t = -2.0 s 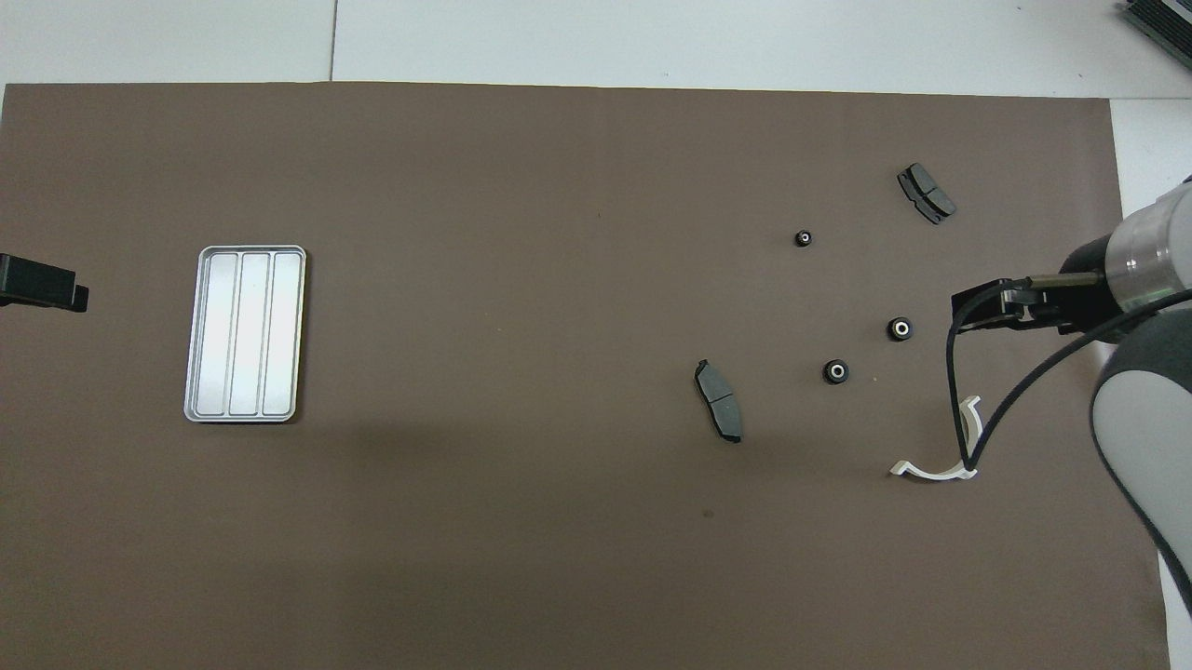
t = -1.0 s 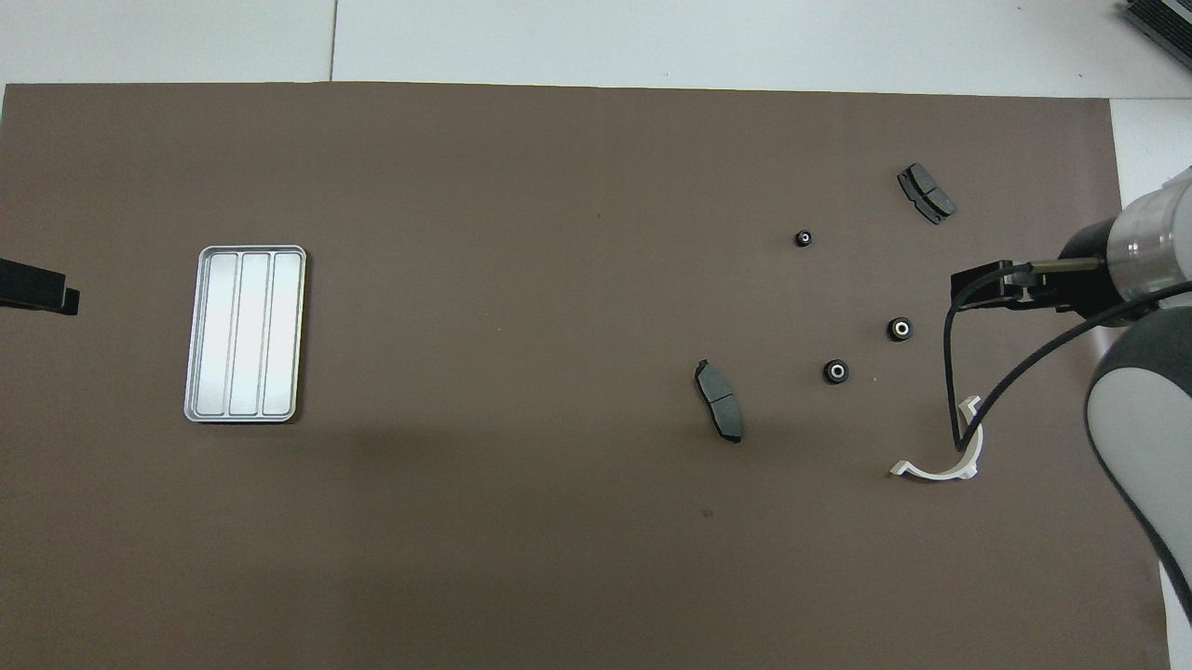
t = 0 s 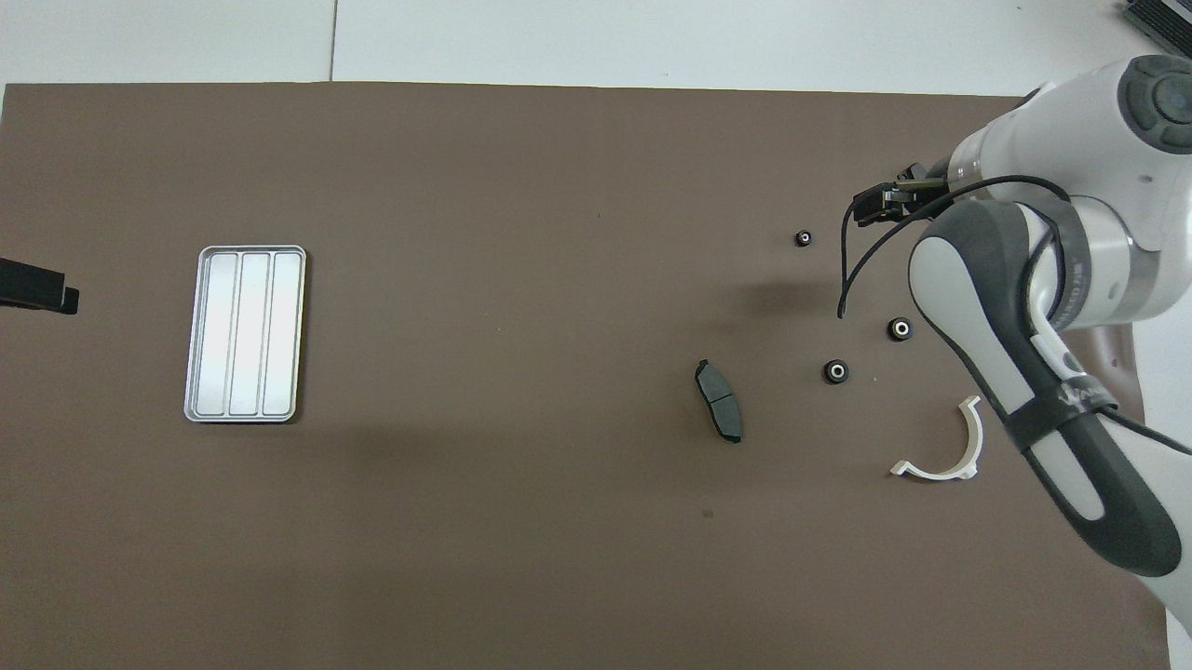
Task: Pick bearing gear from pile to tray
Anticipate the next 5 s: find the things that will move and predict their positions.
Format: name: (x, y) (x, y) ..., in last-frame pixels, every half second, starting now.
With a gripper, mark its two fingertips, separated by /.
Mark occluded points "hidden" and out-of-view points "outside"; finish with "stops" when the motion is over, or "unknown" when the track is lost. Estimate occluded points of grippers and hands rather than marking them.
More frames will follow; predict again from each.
robot's left gripper: (57, 299)/outside (57, 300)/outside (57, 300)/outside (58, 301)/outside (59, 303)/outside (58, 303)/outside (58, 303)/outside (57, 303)/outside (61, 303)/outside (74, 306)/outside (82, 305)/outside
robot's right gripper: (934, 217)/(863, 216) (873, 221)/(815, 225) (828, 229)/(780, 234) (819, 221)/(783, 225) (820, 223)/(789, 225) (818, 228)/(793, 230) (813, 225)/(797, 226) (717, 243)/(700, 241) (611, 299)/(594, 297) (567, 315)/(550, 314) (541, 334)/(525, 332)

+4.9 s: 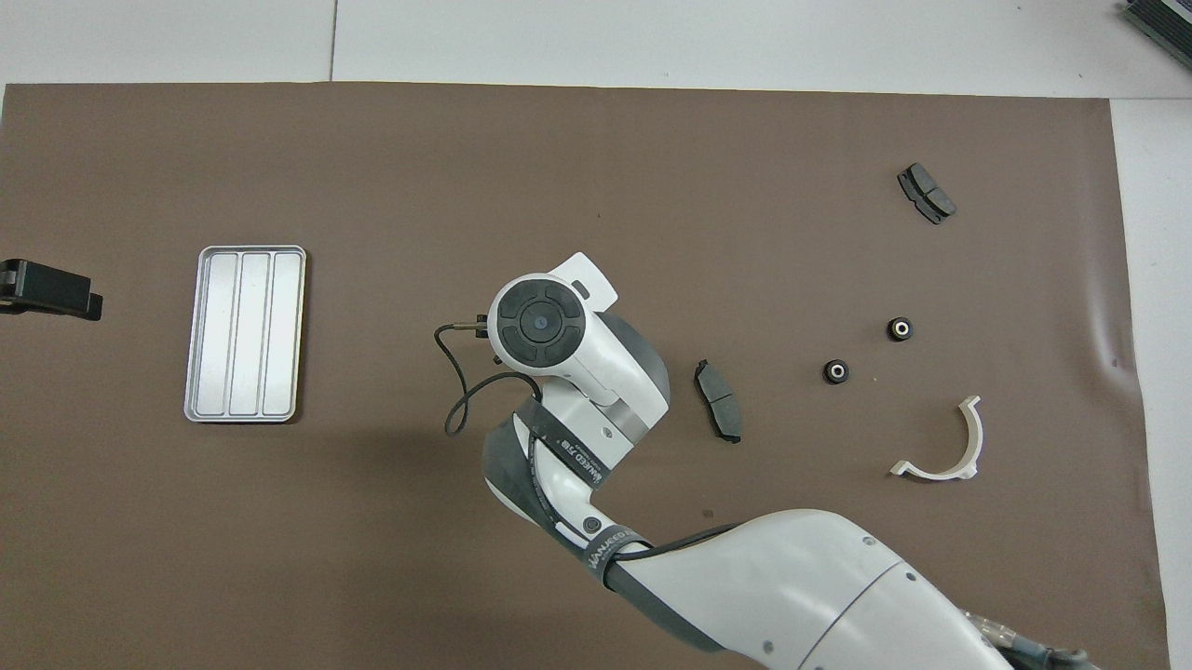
robot's left gripper: (81, 305)/outside (87, 303)/outside (179, 296)/(75, 303) (390, 287)/(304, 296) (513, 298)/(444, 311) (531, 316)/(472, 325) (545, 337)/(492, 344) (557, 350)/(507, 355) (552, 348)/(509, 353) (548, 348)/(511, 352) (541, 349)/(517, 352)
robot's right gripper: (542, 330)/(525, 329) (550, 348)/(511, 345) (632, 295)/(562, 286) (788, 315)/(716, 315) (876, 322)/(807, 329) (873, 350)/(810, 358) (868, 363)/(817, 369) (854, 367)/(822, 370) (847, 360)/(823, 362) (829, 313)/(804, 315) (819, 284)/(794, 285)

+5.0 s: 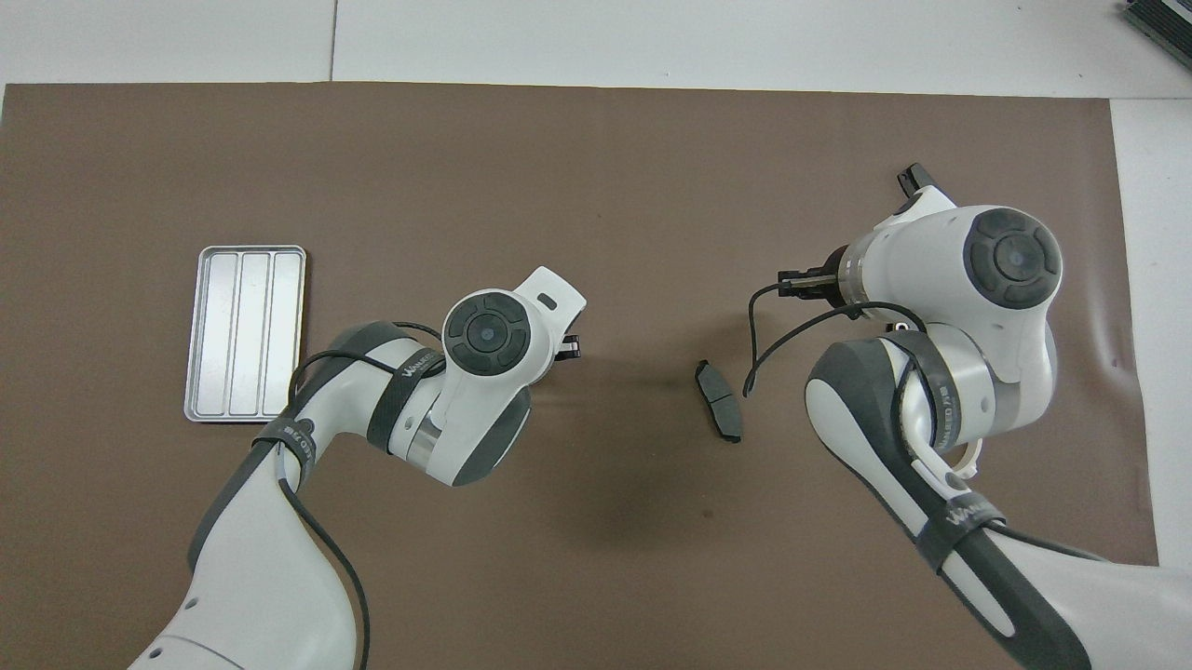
small black bearing gear: hidden hidden hidden (362, 303) (236, 319) (236, 350) (251, 354) (251, 354) hidden hidden (251, 354)
robot's left gripper: (541, 349)/(517, 352) (537, 349)/(521, 351) (502, 311)/(485, 315) (365, 291)/(346, 293) (244, 317)/(227, 315) (249, 345)/(233, 344) (263, 348)/(221, 345) (329, 320)/(275, 319) (479, 327)/(427, 335) (538, 316)/(490, 327) (557, 333)/(513, 342)
robot's right gripper: (819, 284)/(794, 285) (799, 276)/(773, 276) (721, 282)/(696, 281) (630, 305)/(605, 303) (553, 329)/(529, 328) (550, 349)/(526, 348) (585, 327)/(521, 321) (746, 273)/(674, 268) (863, 290)/(794, 293) (931, 307)/(867, 316) (933, 314)/(872, 324)

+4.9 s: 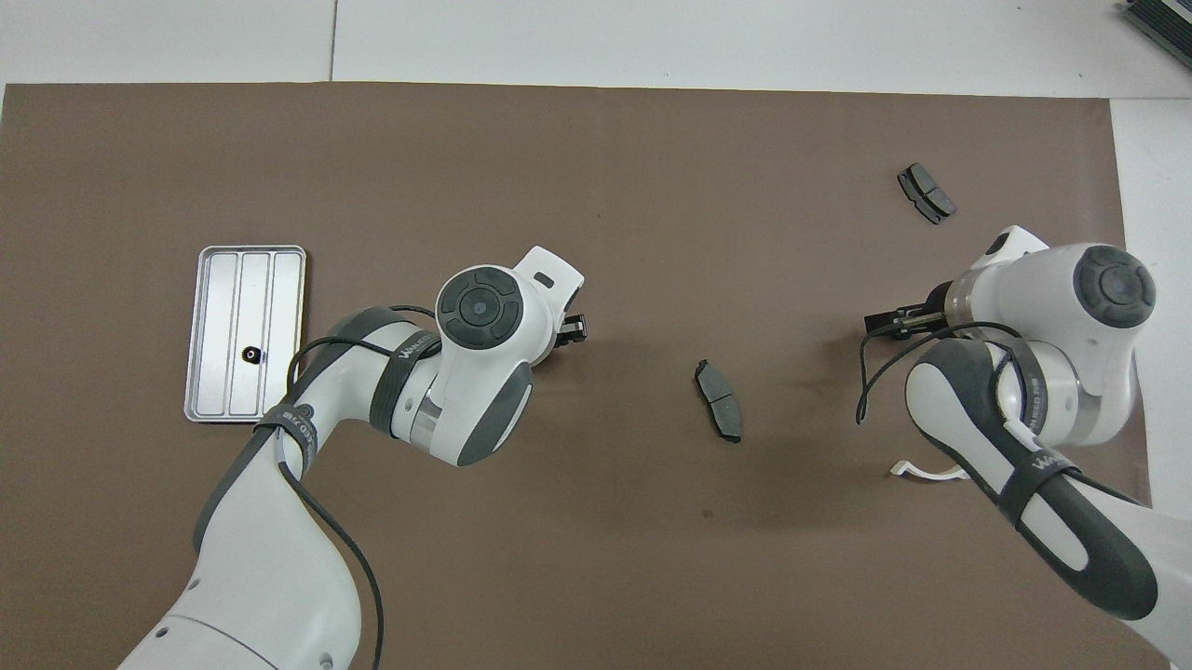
black bearing gear: hidden hidden hidden (412, 296) (333, 300) (241, 320) (219, 338) (220, 341) hidden (220, 341) (220, 341)
black bearing gear: (900, 329) (900, 329) (900, 329) (866, 314) (781, 311) hidden hidden hidden (574, 346) stops
robot's left gripper: (558, 333)/(513, 342) (552, 335)/(515, 342) (542, 336)/(519, 340) (484, 291)/(461, 297) (338, 281)/(313, 282) (239, 307)/(215, 304) (223, 328)/(201, 324) (232, 305)/(178, 295) (358, 288)/(302, 289) (497, 299)/(445, 310) (562, 295)/(513, 306)
robot's right gripper: (936, 314)/(874, 324) (920, 314)/(868, 322) (905, 319)/(884, 322) (895, 306)/(874, 309) (793, 296)/(771, 297) (675, 304)/(653, 304) (590, 326)/(569, 326) (591, 333)/(557, 333) (672, 286)/(606, 282) (810, 269)/(736, 259) (919, 265)/(837, 262)

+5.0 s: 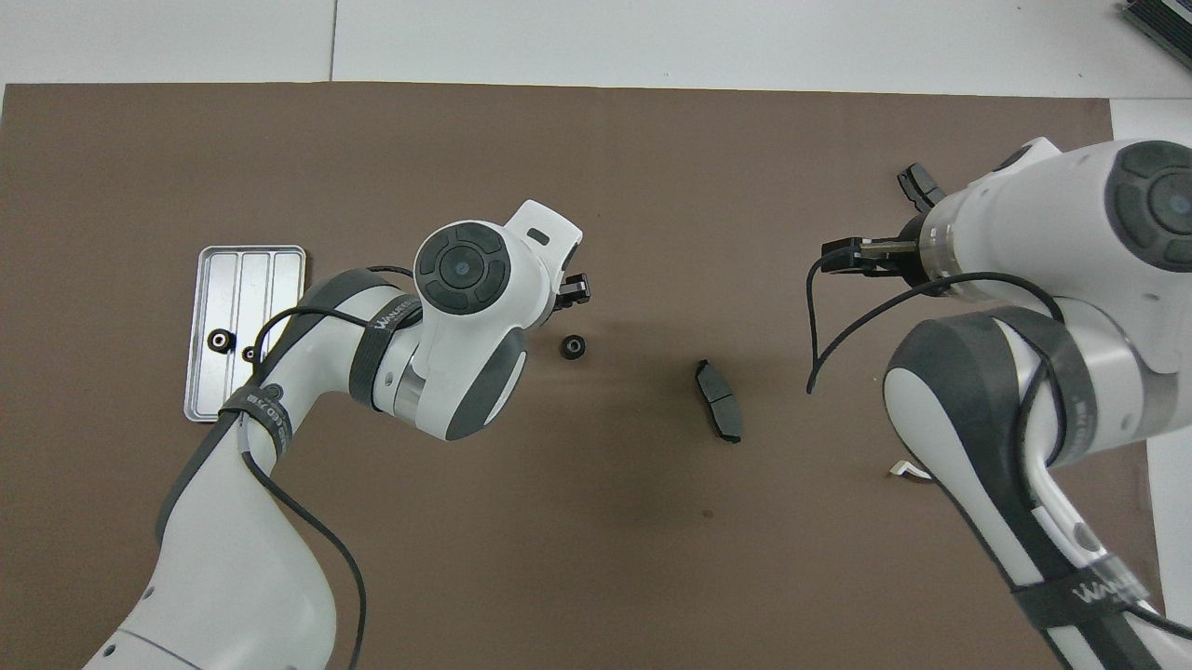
black bearing gear: (574, 346) (574, 346) hidden hidden hidden (413, 285) (294, 288) (253, 296) stops
robot's left gripper: (562, 295)/(513, 306) (592, 320)/(545, 328) (594, 328)/(550, 335) (584, 332)/(561, 336) (559, 306)/(536, 311) (420, 265)/(395, 269) (281, 279)/(256, 277) (263, 286)/(229, 281) (257, 263)/(187, 254) (179, 250)/(93, 237) (113, 278)/(13, 261)
robot's right gripper: (919, 265)/(837, 262) (981, 265)/(892, 263) (1063, 264)/(966, 254) (1091, 317)/(989, 306) (1090, 320)/(988, 309) (1083, 325)/(982, 315) stops

